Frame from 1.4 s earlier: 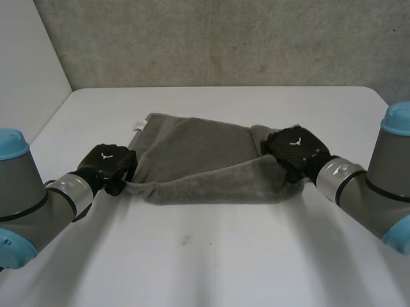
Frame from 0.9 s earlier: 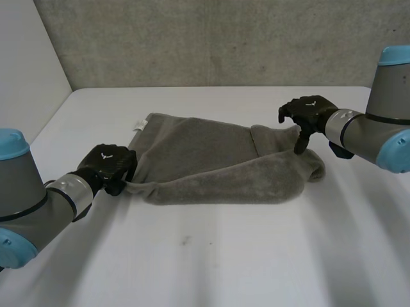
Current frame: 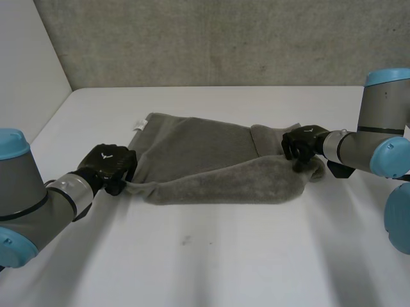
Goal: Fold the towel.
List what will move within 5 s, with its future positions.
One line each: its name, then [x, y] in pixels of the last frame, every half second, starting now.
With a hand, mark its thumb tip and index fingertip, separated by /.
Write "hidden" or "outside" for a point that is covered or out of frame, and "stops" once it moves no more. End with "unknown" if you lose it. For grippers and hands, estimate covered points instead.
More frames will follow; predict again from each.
gray towel: [219, 163] [220, 139] [223, 155] [223, 167] [220, 159] [218, 153] [218, 153] [218, 153] [221, 162] [227, 174] [232, 173]
left robot hand: [123, 185]/[129, 179] [107, 135]/[115, 128] [89, 92]/[96, 83] [92, 100]/[98, 92] [104, 131]/[110, 124] [113, 153]/[119, 146] [114, 151]/[119, 145] [108, 153]/[113, 148] [96, 178]/[104, 172] [88, 194]/[100, 184] [107, 169]/[119, 156]
right robot hand: [297, 168]/[288, 157] [323, 109]/[314, 99] [349, 82]/[339, 72] [345, 114]/[329, 101] [326, 161]/[304, 143] [318, 203]/[283, 166] [316, 179]/[295, 138] [320, 193]/[304, 169] [340, 196]/[321, 180] [363, 189]/[342, 174] [357, 166]/[340, 148]

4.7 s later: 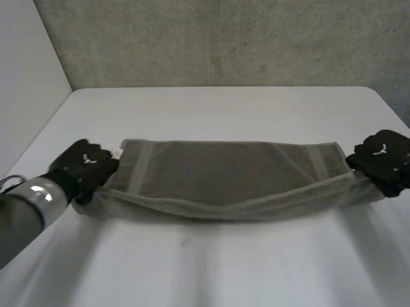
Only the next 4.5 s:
gray towel: [231, 180] [233, 169] [234, 169] [234, 169] [243, 170] [267, 173] [253, 176] [238, 175] [216, 176] [199, 178]
left robot hand: [86, 198]/[101, 185] [120, 151]/[130, 137] [131, 147]/[149, 111] [124, 163]/[141, 109] [125, 170]/[141, 112] [124, 172]/[140, 114] [125, 174]/[140, 117] [127, 176]/[143, 119] [120, 164]/[133, 103] [112, 151]/[120, 88]
right robot hand: [373, 184]/[352, 166] [346, 155]/[331, 135] [342, 141]/[327, 104] [344, 183]/[324, 137] [366, 186]/[348, 156] [337, 139]/[320, 112] [239, 156]/[223, 129] [272, 181]/[257, 154] [242, 184]/[223, 158] [180, 179]/[158, 152]

